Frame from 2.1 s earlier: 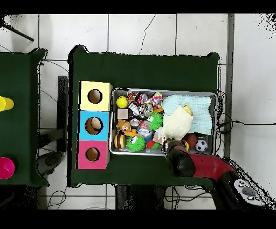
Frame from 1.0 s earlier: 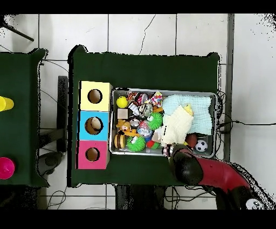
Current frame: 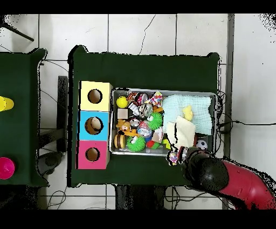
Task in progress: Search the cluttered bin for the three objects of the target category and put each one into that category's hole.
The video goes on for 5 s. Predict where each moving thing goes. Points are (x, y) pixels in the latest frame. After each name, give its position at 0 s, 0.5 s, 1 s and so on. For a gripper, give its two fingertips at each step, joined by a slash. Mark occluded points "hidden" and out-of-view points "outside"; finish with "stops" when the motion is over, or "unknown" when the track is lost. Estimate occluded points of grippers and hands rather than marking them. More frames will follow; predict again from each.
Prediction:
cream cloth: (181, 134) (181, 145) (181, 149) (180, 148) (178, 145) stops
multicoloured crumpled paper: (173, 157) (155, 148) stops
gripper: (189, 149)/(189, 149) (192, 151)/(192, 151) (191, 151)/(191, 151) (187, 150)/(196, 152) (186, 151)/(196, 153) (191, 140)/(200, 141) (194, 122)/(203, 122) (193, 111)/(203, 111) (188, 105)/(197, 104) (183, 107)/(192, 106) (179, 113)/(187, 111)

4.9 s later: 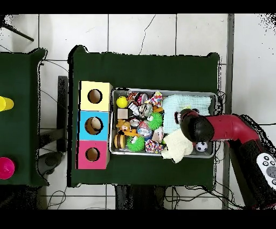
light blue cloth: (187, 115) (187, 115) (187, 115) (187, 115) (187, 115) (187, 115) (187, 115) (186, 115) (185, 114) (182, 116) (180, 119)
yellow plush duck: (187, 114) (187, 114) (188, 114) (188, 114) (188, 114) (192, 112) (191, 111) (188, 111) (188, 111) (188, 117) (189, 126)
gripper: (179, 112)/(187, 110) (179, 114)/(187, 112) (181, 114)/(189, 112) (181, 113)/(189, 112) (183, 113)/(191, 111) (191, 109)/(199, 108) (191, 105)/(199, 103) (185, 104)/(187, 104) (186, 104)/(186, 104) (189, 111)/(189, 111) (191, 117)/(191, 117)

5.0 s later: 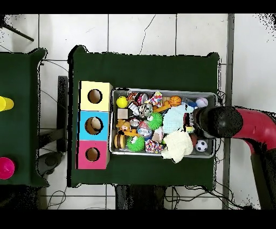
light blue cloth: (180, 119) (177, 121) (175, 121) (174, 120) (176, 117) stops
yellow plush duck: (190, 126) (185, 127) (179, 128) (176, 128) (174, 126) (173, 123) (172, 121) (172, 121) (174, 121) (177, 123) (176, 124)
gripper: (192, 117)/(192, 117) (187, 120)/(187, 120) (181, 120)/(181, 120) (179, 120)/(179, 120) (177, 115)/(177, 115) (173, 115)/(173, 115) (171, 113)/(172, 112) (167, 114)/(174, 112) (170, 116)/(177, 114) (177, 118)/(185, 116) (173, 121)/(181, 119)

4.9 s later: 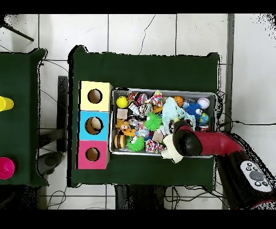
yellow plush duck: (176, 124) (175, 124) (176, 124) (176, 129) (174, 132) (171, 134) (168, 136) (165, 138) (165, 138) (163, 139) (162, 140)
gripper: (175, 120)/(183, 118) (172, 120)/(180, 119) (173, 121)/(181, 120) (175, 124)/(183, 123) (176, 127)/(181, 126) (177, 128)/(177, 128) (177, 132)/(177, 132) (174, 136)/(180, 136) (172, 137)/(181, 136) (169, 136)/(178, 136) (160, 135)/(169, 134)

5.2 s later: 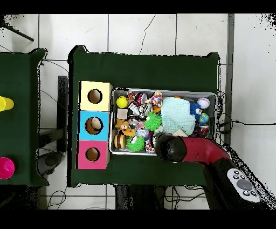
gripper: (155, 138)/(164, 136) (156, 139)/(164, 138) (158, 141)/(166, 140) (163, 141)/(163, 141) (164, 140)/(164, 140) (160, 140)/(168, 139) (160, 140)/(168, 139) (158, 142)/(166, 141) (156, 144)/(164, 143) (160, 143)/(160, 143) (160, 143)/(160, 143)

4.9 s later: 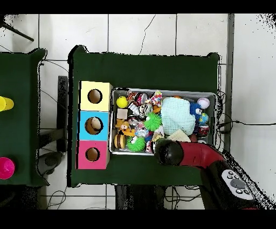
yellow plush duck: (159, 140) (159, 140) (162, 141) (165, 142) (161, 141) (145, 139) (125, 140) (105, 146) (97, 152) (96, 166) (88, 175)
gripper: (160, 143)/(160, 143) (161, 143)/(161, 143) (164, 143)/(164, 143) (167, 144)/(167, 144) (161, 144)/(161, 144) (143, 144)/(143, 144) (123, 144)/(123, 144) (105, 150)/(105, 150) (98, 156)/(98, 156) (104, 172)/(104, 172) (98, 176)/(98, 176)

